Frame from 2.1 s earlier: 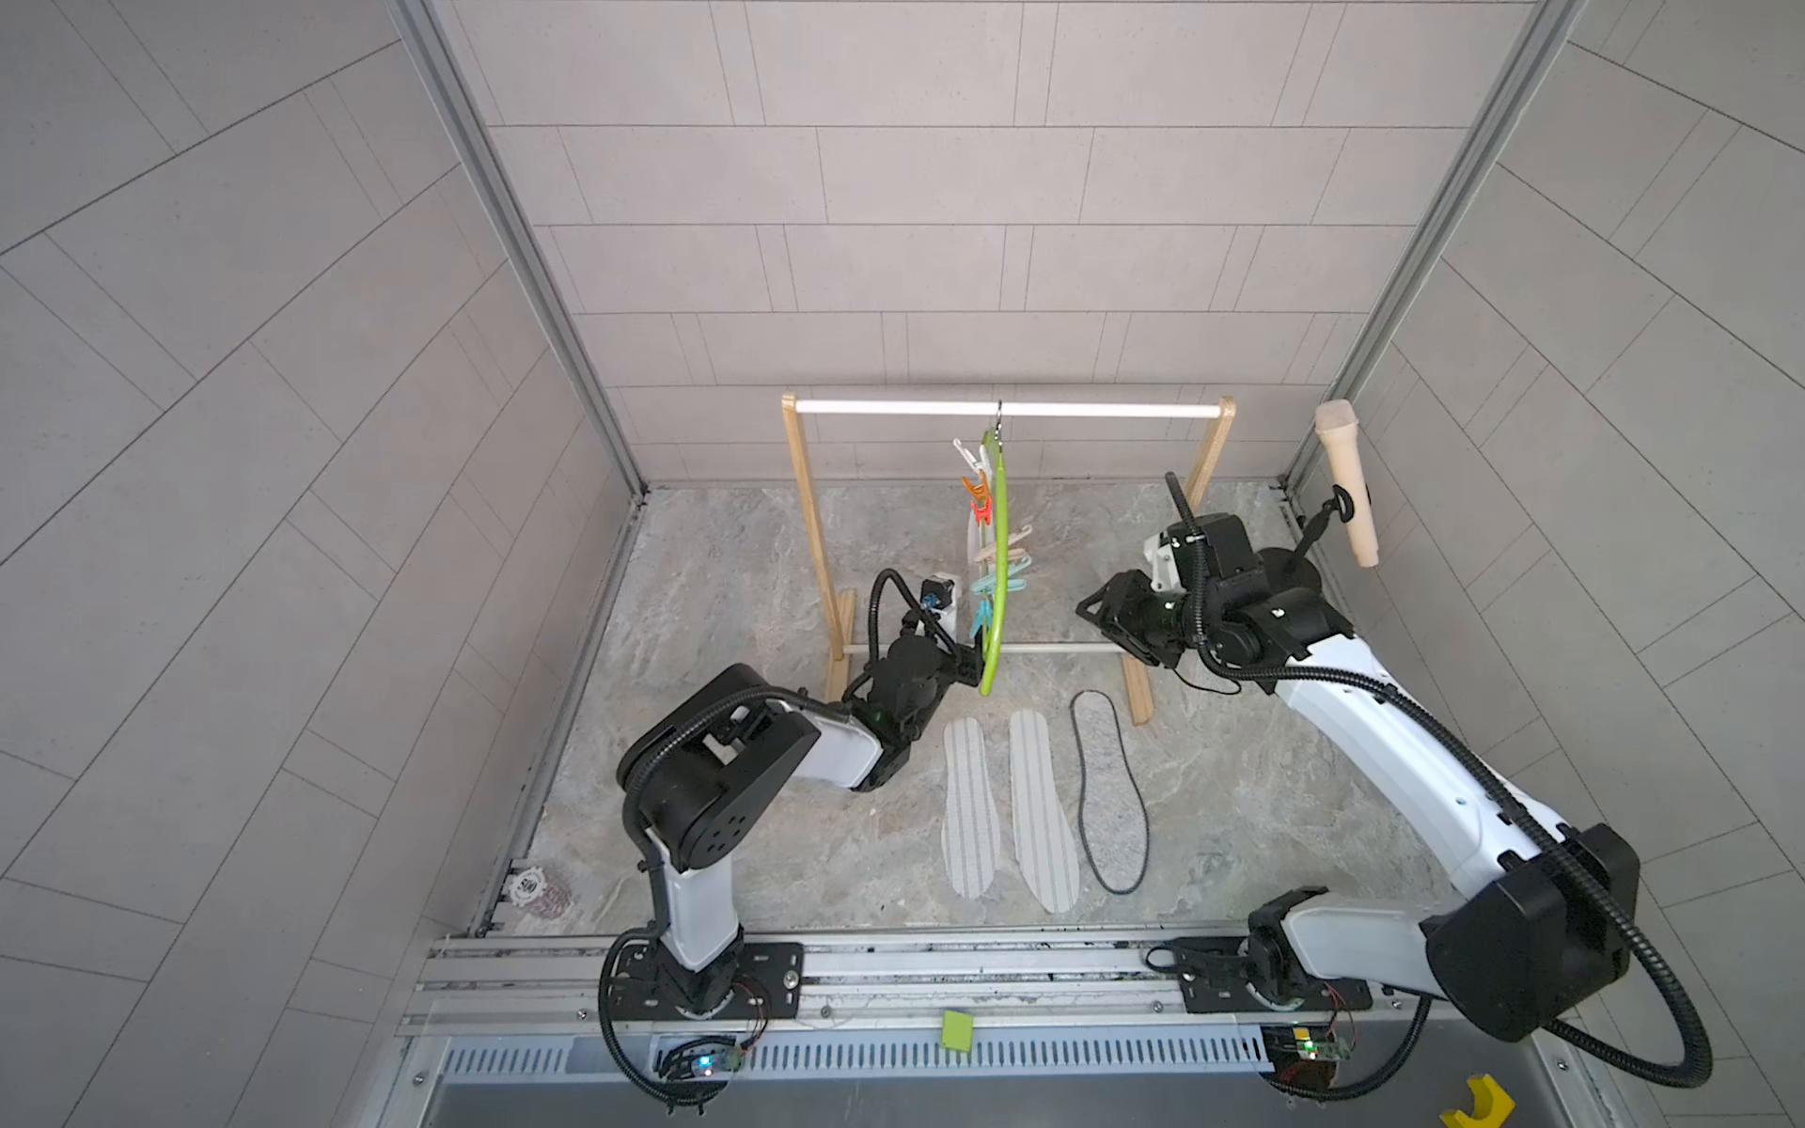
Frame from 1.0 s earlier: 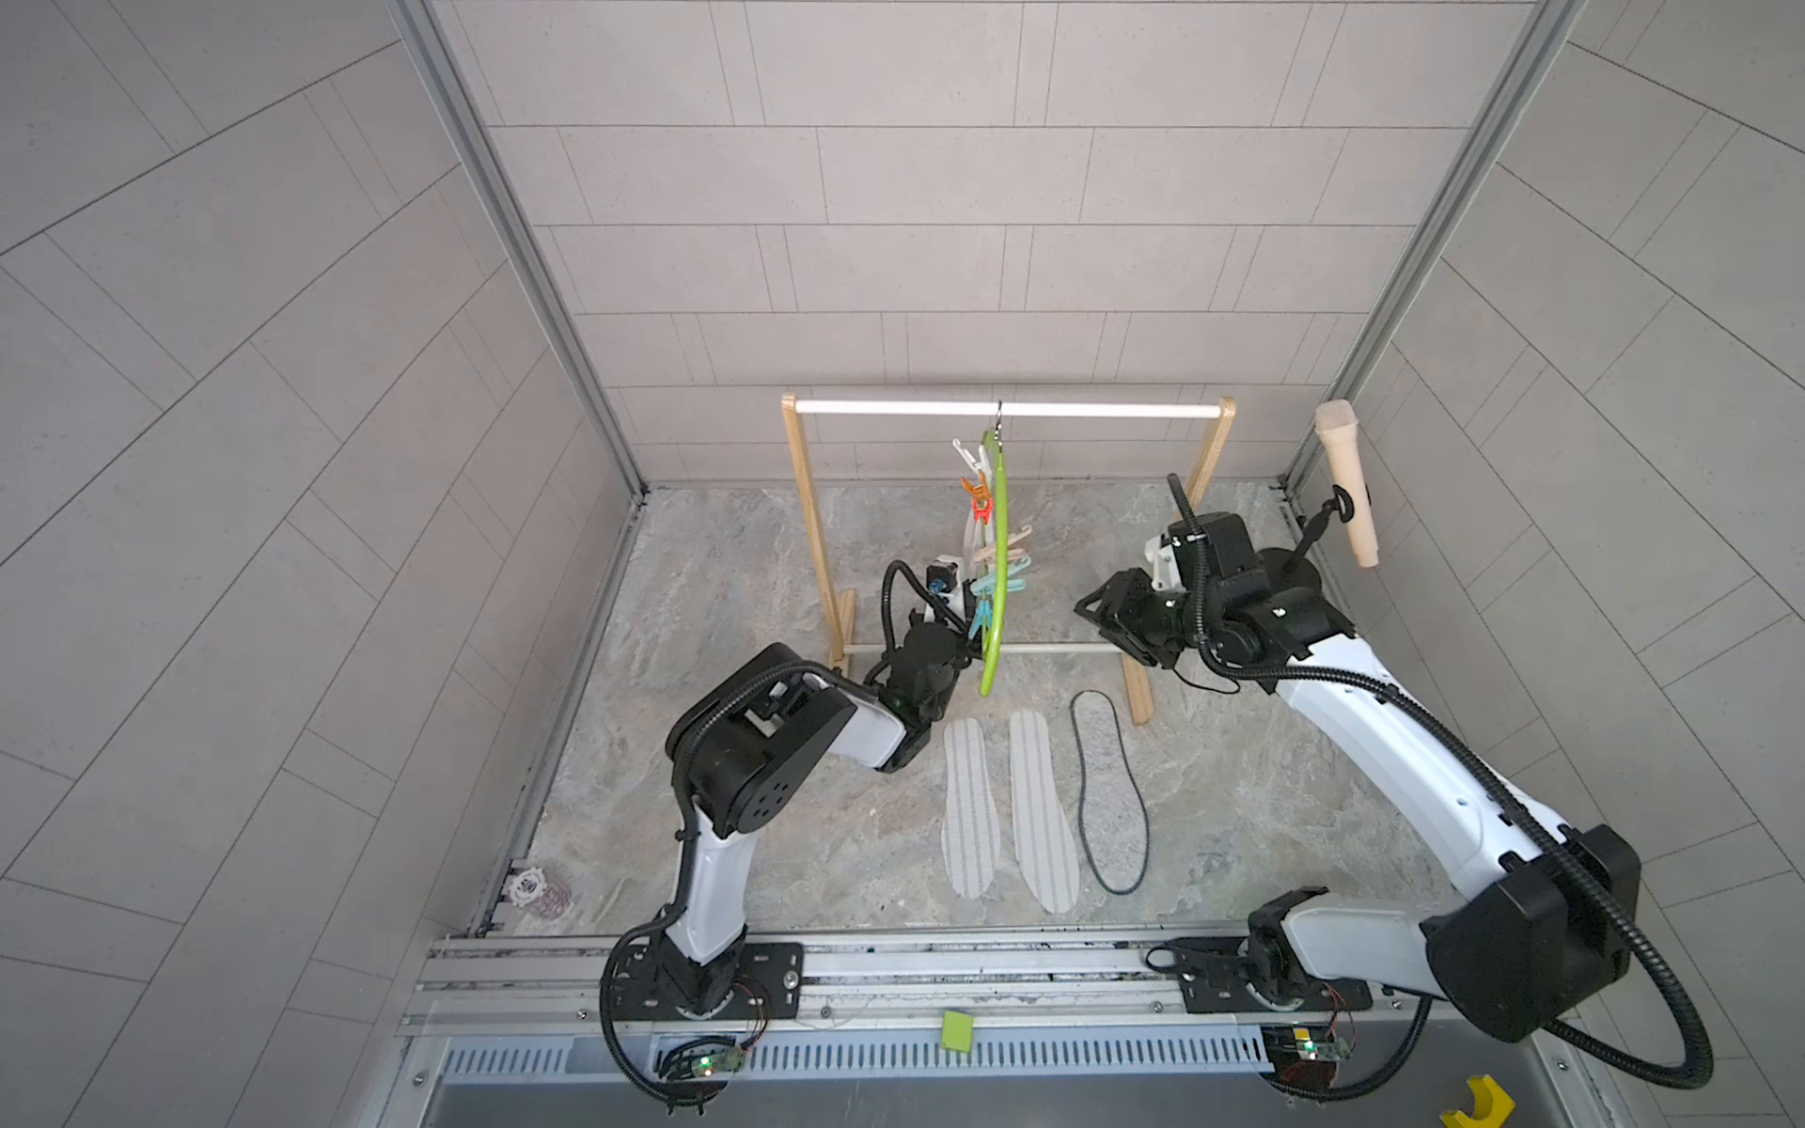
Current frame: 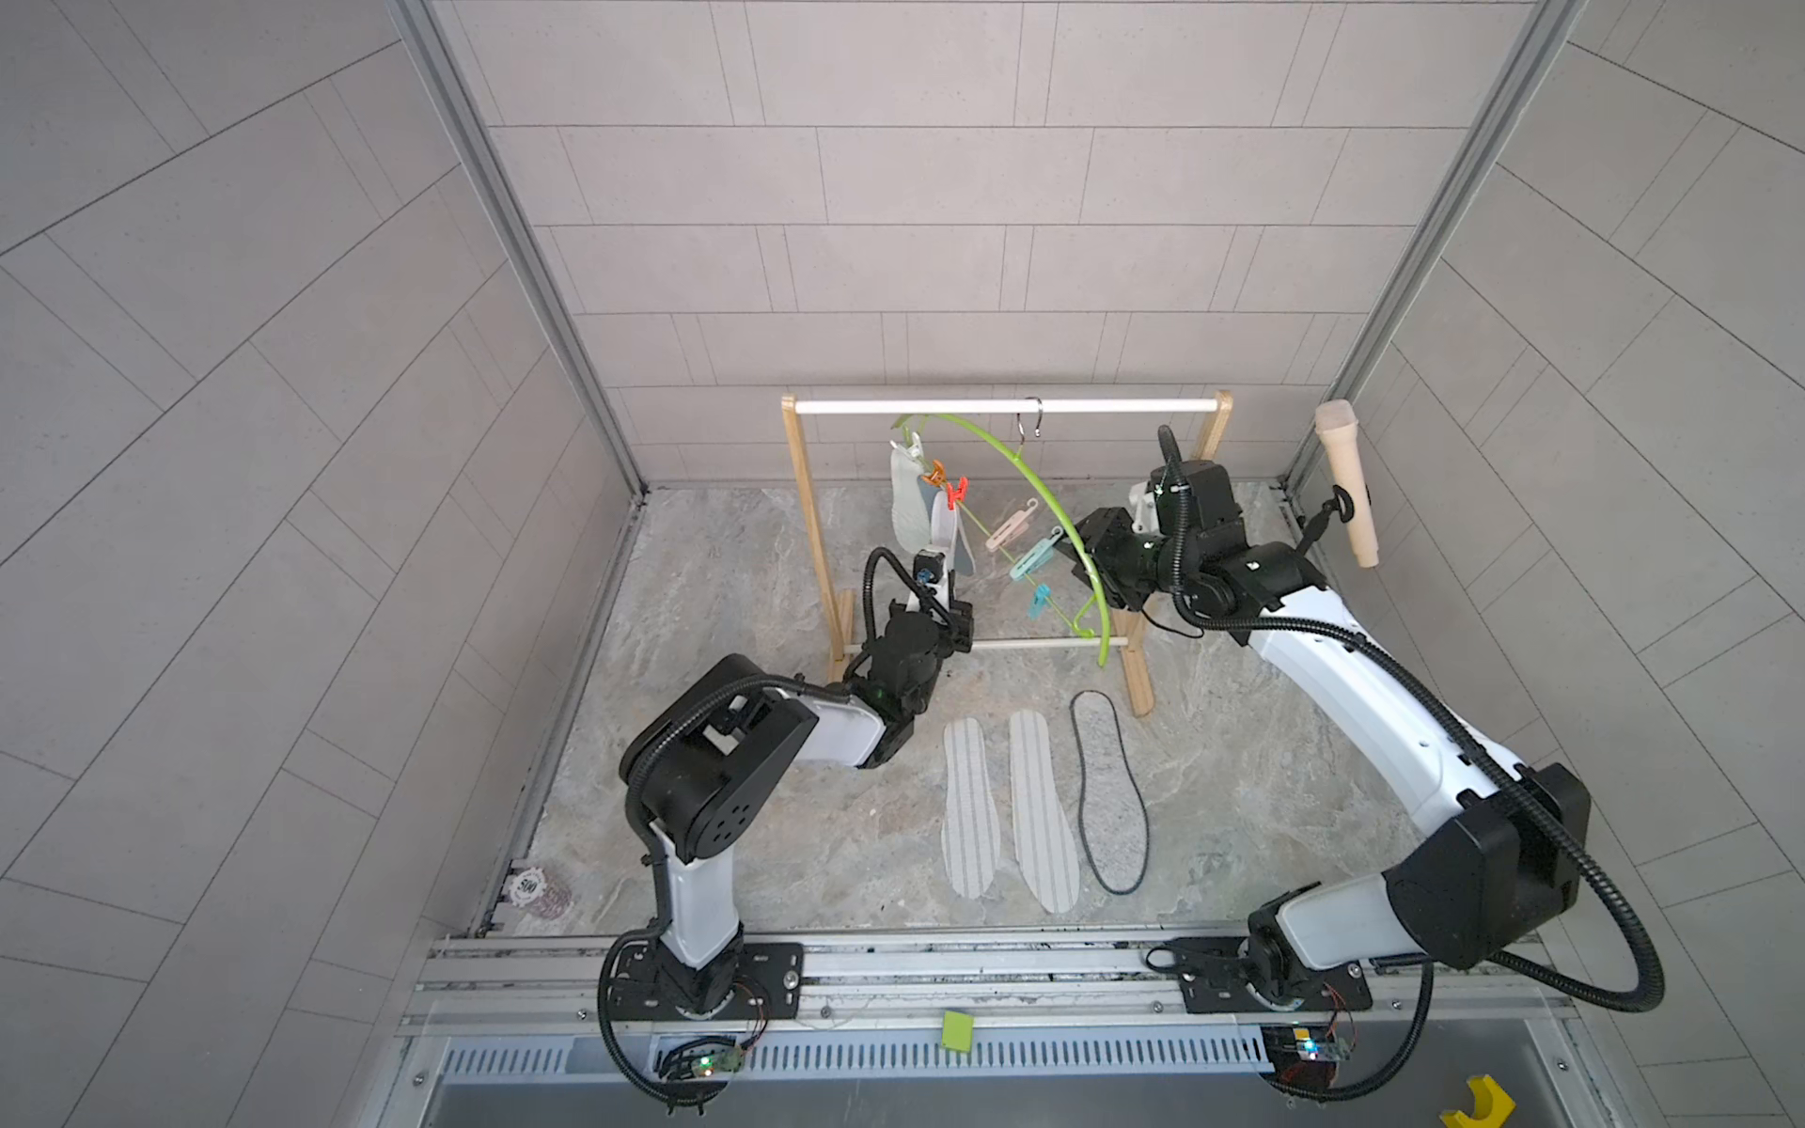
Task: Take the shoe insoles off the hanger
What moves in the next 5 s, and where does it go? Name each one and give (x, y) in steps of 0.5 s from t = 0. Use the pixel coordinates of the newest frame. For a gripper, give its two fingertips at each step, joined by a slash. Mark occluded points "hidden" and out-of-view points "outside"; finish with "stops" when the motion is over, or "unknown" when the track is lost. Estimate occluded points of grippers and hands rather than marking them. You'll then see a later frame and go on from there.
white insole: (945, 550) (947, 550) (942, 551) (935, 552) (930, 553) (922, 552) (912, 550) (914, 549) (905, 546) stops
green clip hanger: (1015, 522) (1001, 538) (1000, 531) (1001, 519) (996, 518) (991, 517) (994, 510) (989, 518) stops
off-white insole: (908, 502) (946, 511) (943, 515) (930, 518) (917, 517) (908, 515) (898, 513) (909, 513) (892, 510) (894, 508) (906, 505)
left gripper: (948, 595)/(956, 598) (945, 597)/(954, 600) (942, 597)/(951, 600) (940, 595)/(948, 598) (935, 595)/(944, 598) (932, 594)/(940, 597) (925, 589)/(934, 592) (923, 589)/(932, 592) (916, 586)/(924, 588) stops
right gripper: (1058, 539)/(1077, 570) (1039, 517)/(1066, 548) (1014, 499)/(1042, 530) (987, 480)/(1015, 511) (968, 505)/(1000, 536) (968, 505)/(996, 536) (960, 474)/(986, 505) (952, 484)/(981, 515) (947, 482)/(978, 510) stops

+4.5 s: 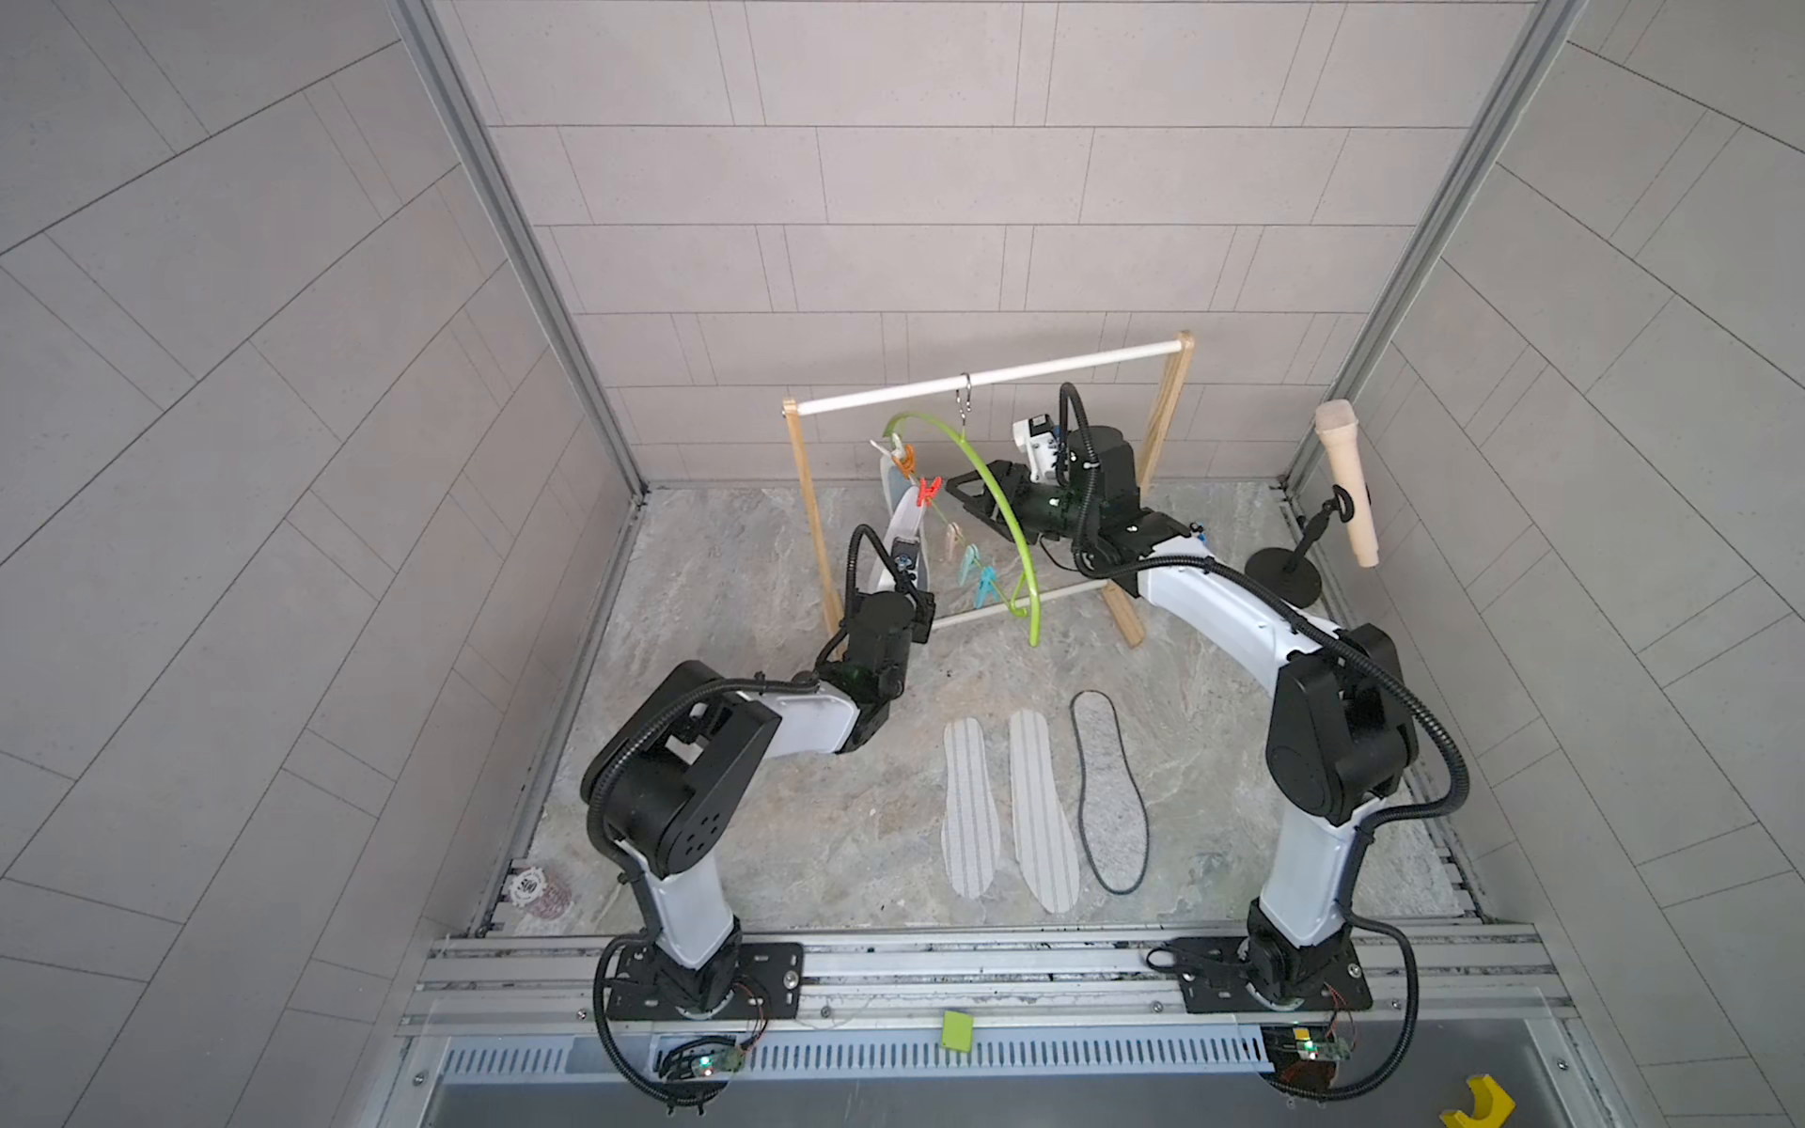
white insole: (902, 541) (902, 536) (902, 531) (902, 527) (902, 527) (902, 527) (899, 529) (894, 539) (892, 553) (897, 571) (906, 592)
off-white insole: (894, 508) (906, 505) (919, 502) stops
left gripper: (911, 581)/(919, 584) (912, 575)/(921, 578) (914, 570)/(922, 573) (917, 564)/(925, 567) (917, 564)/(925, 567) (917, 564)/(925, 567) (913, 568)/(921, 571) (907, 578)/(916, 581) (902, 592)/(910, 595) (902, 608)/(910, 611) (907, 624)/(913, 627)
right gripper: (945, 482)/(973, 508) (946, 473)/(972, 499) (948, 463)/(970, 491) (945, 465)/(965, 491) (939, 468)/(957, 491) (942, 470)/(952, 486) (944, 471)/(951, 485) (937, 472)/(949, 488) (938, 465)/(956, 490) (975, 479)/(996, 508) (1034, 506)/(1058, 537)

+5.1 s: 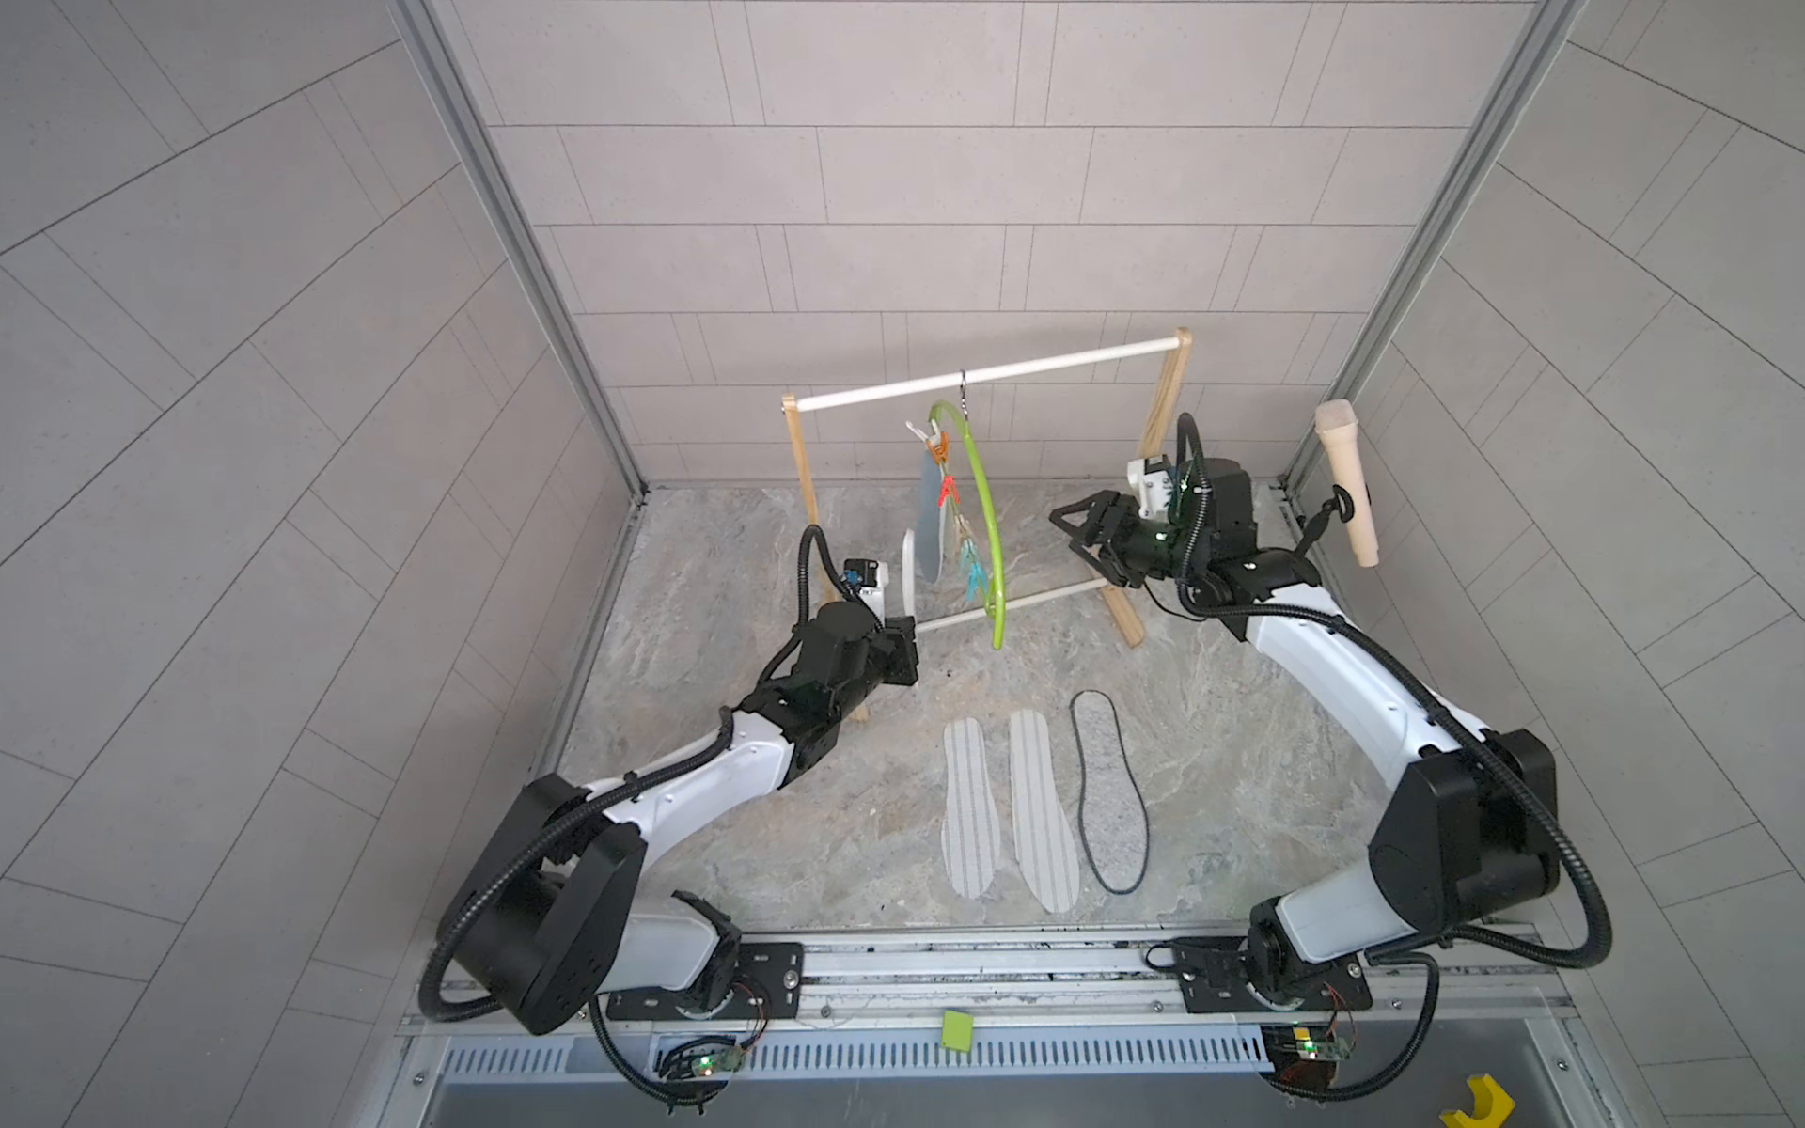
white insole: (908, 598) (900, 654) (949, 718) (977, 721) (1002, 720) (1015, 718) (1017, 715) (1019, 713) (1031, 726) (1040, 751) (1027, 766)
left gripper: (908, 629)/(914, 632) (900, 666)/(902, 671) (946, 716)/(946, 722) (965, 714)/(965, 719) (981, 708)/(981, 714) (991, 702)/(991, 708) (993, 697)/(993, 704) (995, 694)/(990, 718) (981, 706)/(964, 746) (965, 717)/(937, 755) (974, 710)/(944, 751)
right gripper: (1049, 513)/(1075, 544) (1114, 643)/(1142, 668) (1059, 717)/(1079, 734) (1046, 710)/(1066, 731) (1037, 699)/(1057, 725) (1028, 696)/(1048, 721) (1028, 699)/(1040, 714) (1032, 697)/(1035, 705) (1038, 707)/(1041, 716) (1042, 737)/(1045, 746) (1025, 763)/(1029, 771)

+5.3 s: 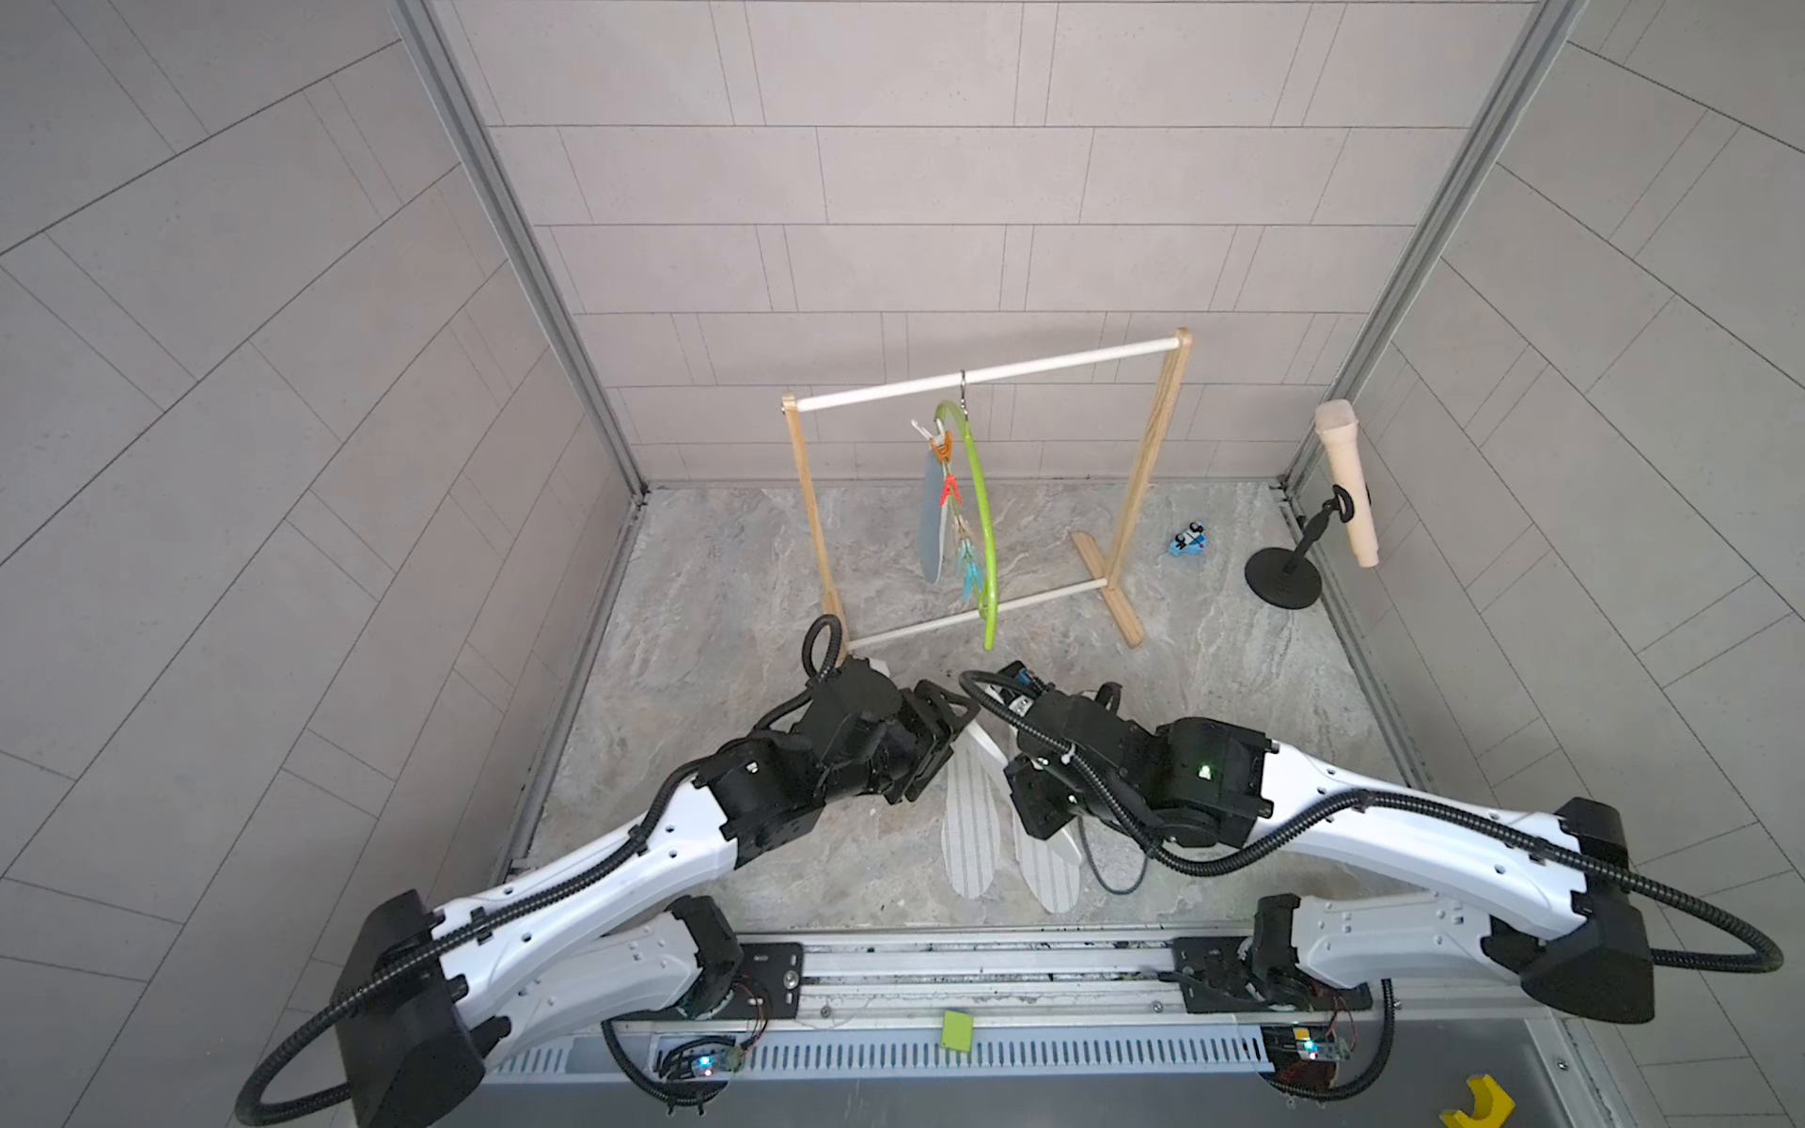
white insole: (1015, 770) (998, 774) (991, 782) (1009, 796) (1032, 803) (1023, 800) (1014, 797) (1020, 791) (1043, 806) (977, 830) (908, 799)
left gripper: (976, 708)/(948, 753) (958, 719)/(934, 764) (950, 733)/(940, 757) (987, 733)/(987, 741) (1026, 730)/(1026, 738) (1020, 725)/(1020, 733) (1013, 719)/(1013, 728) (1002, 708)/(983, 731) (952, 726)/(910, 721) (854, 736)/(817, 719) (841, 739)/(804, 722)
right gripper: (1010, 773)/(1015, 781) (967, 799)/(975, 808) (966, 797)/(994, 821) (1070, 702)/(1121, 746) (1040, 739)/(1059, 764) (1032, 748)/(1044, 767) (1023, 757)/(1029, 769) (1030, 760)/(1033, 769) (1054, 778)/(1057, 787) (988, 804)/(991, 813) (922, 776)/(925, 785)

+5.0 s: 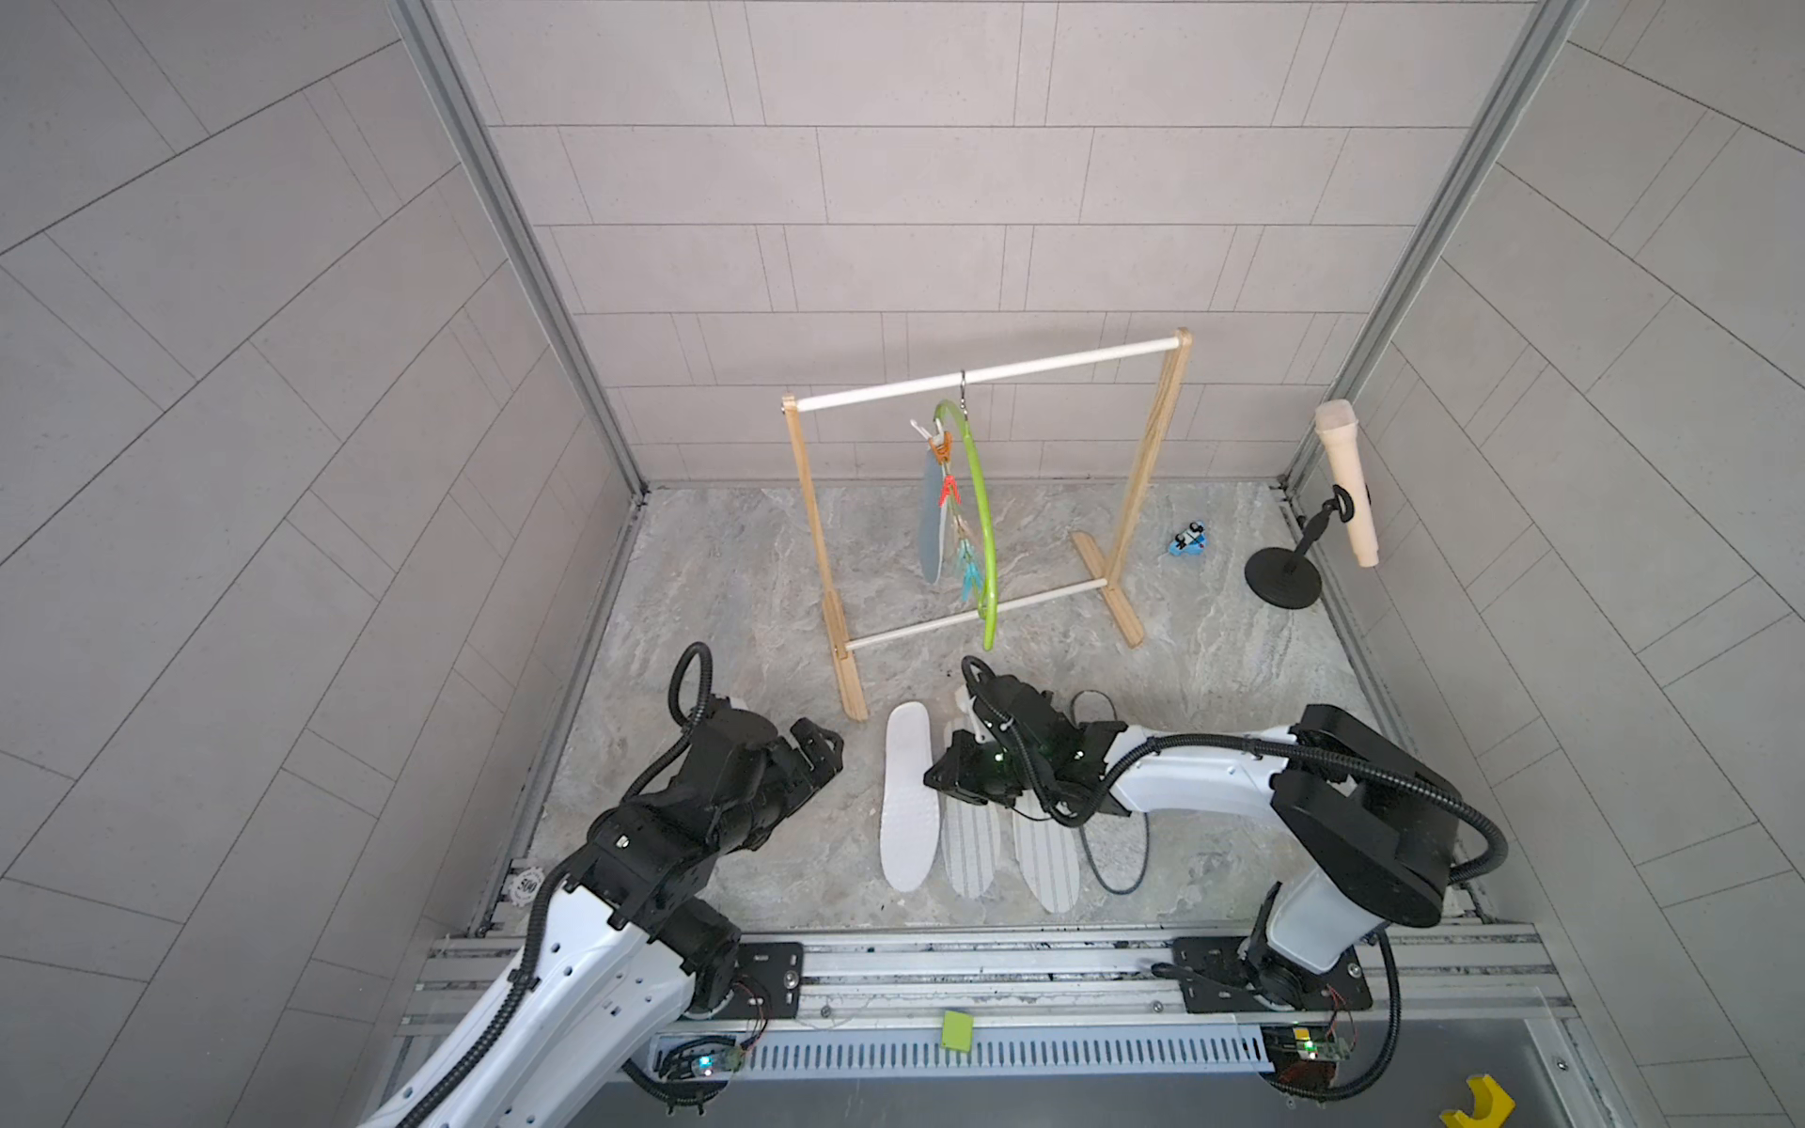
off-white insole: (931, 502) (931, 502) (931, 502) (926, 503) (901, 509) (887, 510) (894, 508) (917, 506) (935, 503) (932, 502) (910, 504)
left gripper: (840, 739)/(804, 722) (843, 739)/(807, 722) (846, 739)/(810, 720) (858, 728)/(819, 711) (902, 673)/(855, 670) (936, 637)/(886, 640) (965, 615)/(917, 615) (970, 583)/(922, 578) (973, 564)/(927, 552) (960, 555)/(921, 545) (940, 548)/(922, 544)
right gripper: (922, 775)/(925, 784) (917, 784)/(919, 792) (913, 787)/(923, 799) (932, 775)/(947, 791) (1035, 703)/(1057, 727) (1106, 647)/(1132, 673) (1103, 592)/(1128, 615) (1069, 583)/(1093, 606) (1042, 571)/(1066, 593) (1009, 535)/(1034, 558) (972, 480)/(995, 507)

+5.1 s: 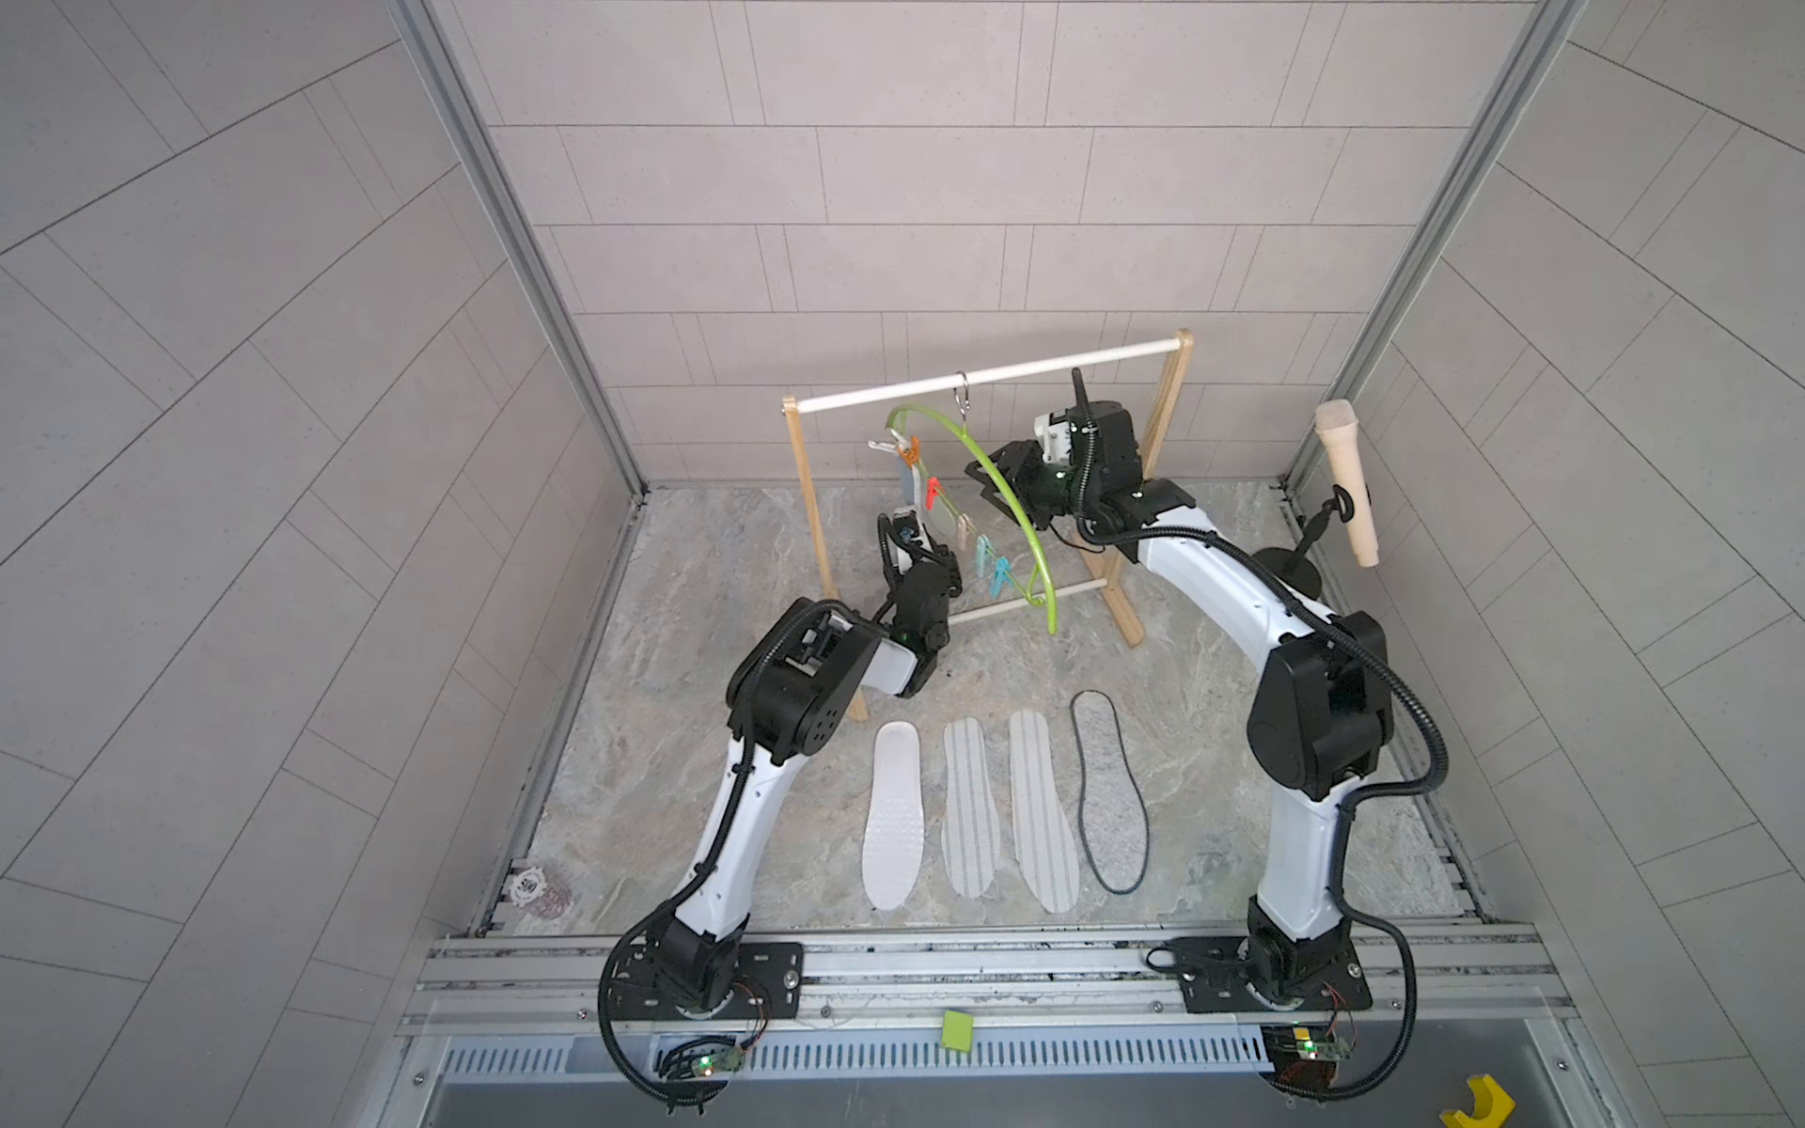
left gripper: (936, 547)/(922, 544) (926, 547)/(913, 545) (915, 547)/(903, 547) (916, 549)/(905, 549) (938, 561)/(926, 560) (944, 568)/(926, 566) (938, 560)/(903, 564) (936, 554)/(884, 560) (945, 547)/(903, 547) (953, 536)/(925, 533) (948, 561)/(931, 558)
right gripper: (965, 468)/(987, 496) (947, 458)/(971, 486) (929, 447)/(954, 475) (923, 446)/(949, 474) (927, 461)/(952, 487) (927, 469)/(952, 495) (950, 475)/(975, 500) (968, 481)/(994, 505) (953, 470)/(976, 492) (939, 454)/(956, 477) (942, 457)/(953, 471)

